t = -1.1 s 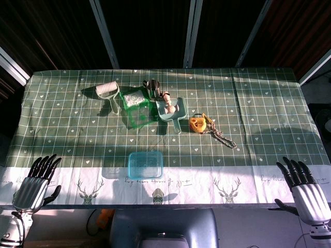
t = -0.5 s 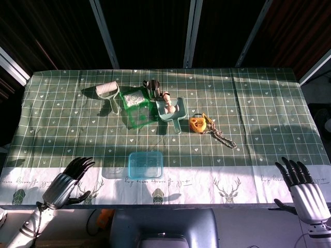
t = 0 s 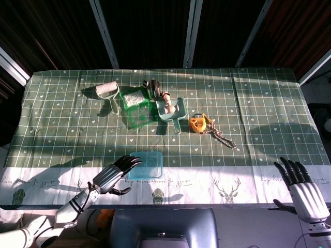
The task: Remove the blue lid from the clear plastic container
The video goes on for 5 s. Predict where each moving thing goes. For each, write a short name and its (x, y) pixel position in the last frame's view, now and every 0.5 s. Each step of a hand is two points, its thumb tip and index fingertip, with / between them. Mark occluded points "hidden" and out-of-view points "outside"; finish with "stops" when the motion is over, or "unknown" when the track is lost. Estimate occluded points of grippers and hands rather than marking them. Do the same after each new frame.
translucent blue lid: (145, 165) (145, 165) (150, 167) (158, 170) (164, 173) (165, 174) stops
clear plastic container: (146, 166) (146, 166) (150, 168) (158, 171) (164, 174) (165, 175) stops
left robot hand: (130, 189)/(142, 162) (137, 182)/(148, 156) (144, 182)/(154, 155) (153, 185)/(162, 157) (158, 188)/(168, 160) (159, 189)/(170, 161) (159, 189)/(169, 161) (159, 189)/(169, 161) (159, 188)/(169, 161) (159, 188)/(170, 162) (160, 190)/(171, 164)
right robot hand: (274, 200)/(274, 163) (273, 200)/(274, 163) (263, 198)/(260, 162) (246, 194)/(236, 161) (207, 190)/(194, 159) (184, 190)/(171, 161) (180, 190)/(167, 162) (180, 189)/(168, 160) (180, 188)/(169, 159) (180, 185)/(168, 156) (177, 181)/(165, 152)

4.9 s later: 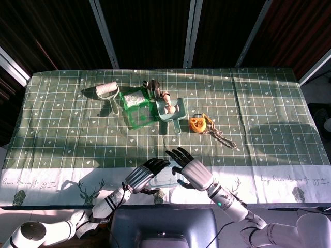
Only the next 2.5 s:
translucent blue lid: (167, 174) (166, 174) (168, 165) (207, 151) (212, 156) (212, 156)
clear plastic container: (166, 175) (165, 176) (165, 172) (161, 171) stops
left robot hand: (160, 190)/(171, 163) (159, 190)/(170, 164) (155, 182)/(166, 157) (115, 170)/(123, 144) (86, 174)/(89, 146) (58, 181)/(56, 152)
right robot hand: (178, 181)/(166, 151) (175, 181)/(162, 154) (177, 172)/(165, 147) (214, 158)/(206, 134) (222, 175)/(208, 148) (267, 189)/(267, 155)

